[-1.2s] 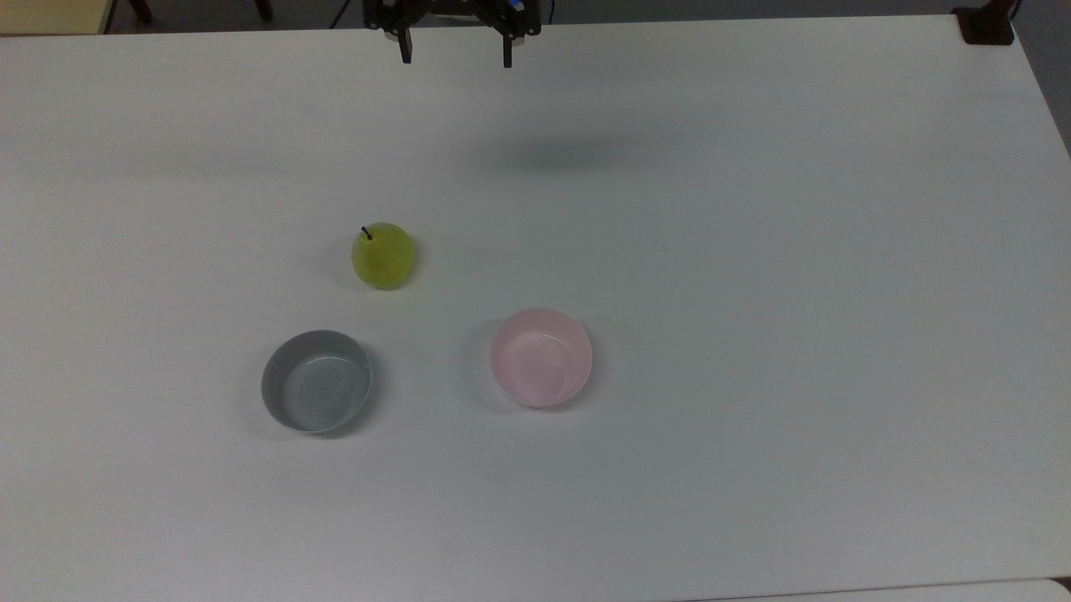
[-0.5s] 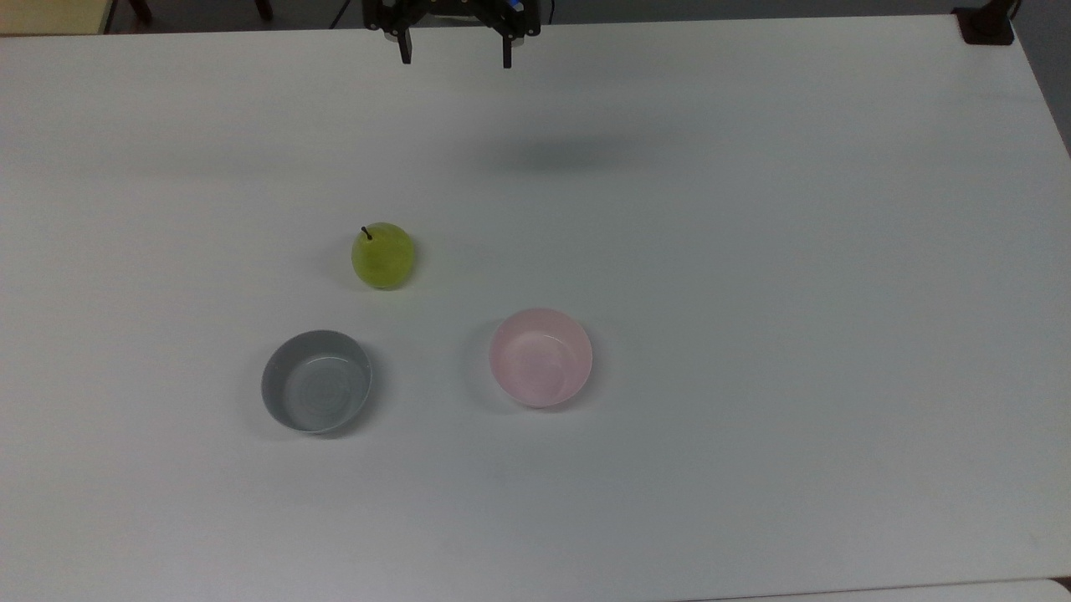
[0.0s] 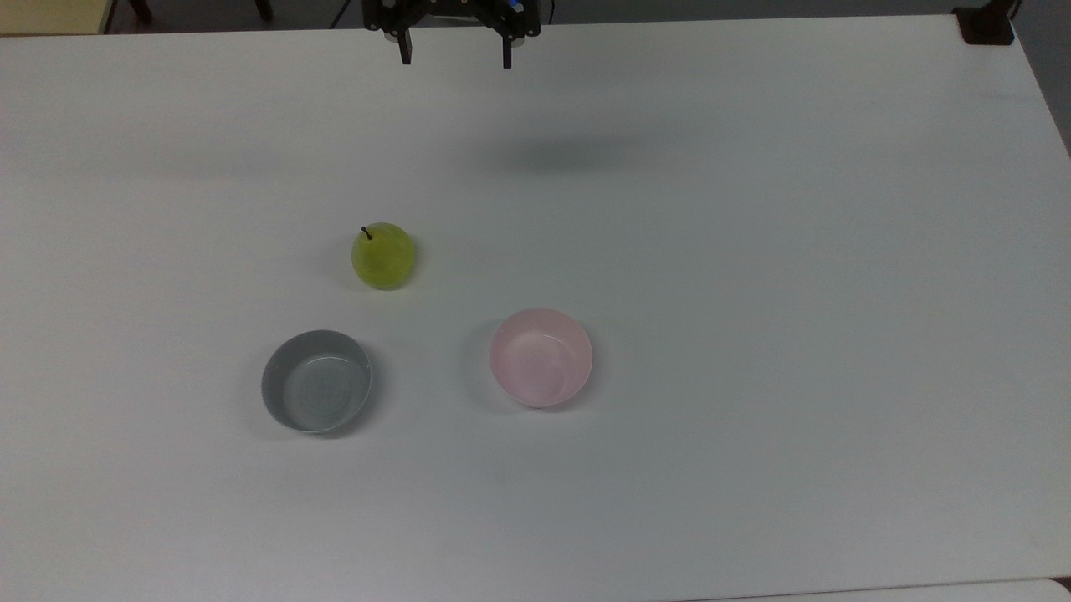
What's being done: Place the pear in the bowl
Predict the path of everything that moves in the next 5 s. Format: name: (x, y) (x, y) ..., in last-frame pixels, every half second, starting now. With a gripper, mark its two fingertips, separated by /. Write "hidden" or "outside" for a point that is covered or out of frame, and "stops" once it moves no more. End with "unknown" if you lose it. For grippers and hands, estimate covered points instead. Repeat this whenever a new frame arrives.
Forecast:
black two-finger gripper: (407, 64)/(507, 67) (394, 65)/(496, 67) (315, 87)/(416, 85) (286, 156)/(381, 146) (308, 215)/(394, 203) (328, 242)/(409, 229) (348, 258)/(416, 247) (356, 261)/(412, 252) (358, 260)/(406, 252) (356, 257)/(403, 249) (354, 252)/(397, 245)

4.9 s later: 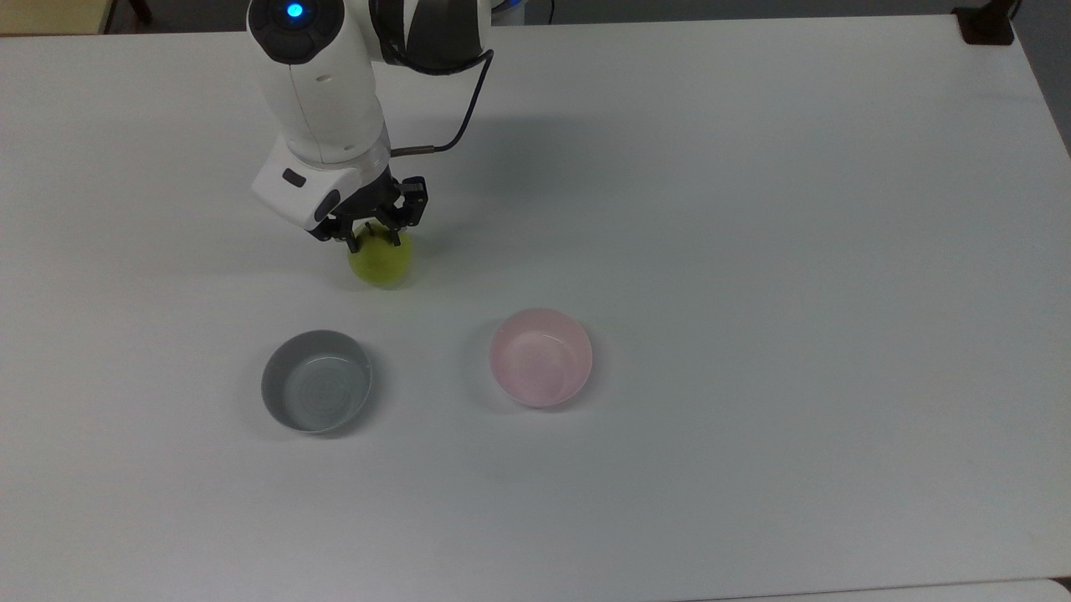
green pear: (380, 254) (375, 256) (395, 265) (475, 272) (507, 314) (531, 342) (545, 356) (541, 368) stops
black two-finger gripper: (355, 251)/(398, 244) (350, 254)/(393, 248) (368, 258)/(415, 255) (450, 264)/(498, 261) (484, 306)/(531, 301) (511, 335)/(554, 330) (522, 347)/(572, 340) (499, 332)/(581, 325) (449, 232)/(545, 229) (378, 93)/(482, 96) (370, 59)/(475, 62)

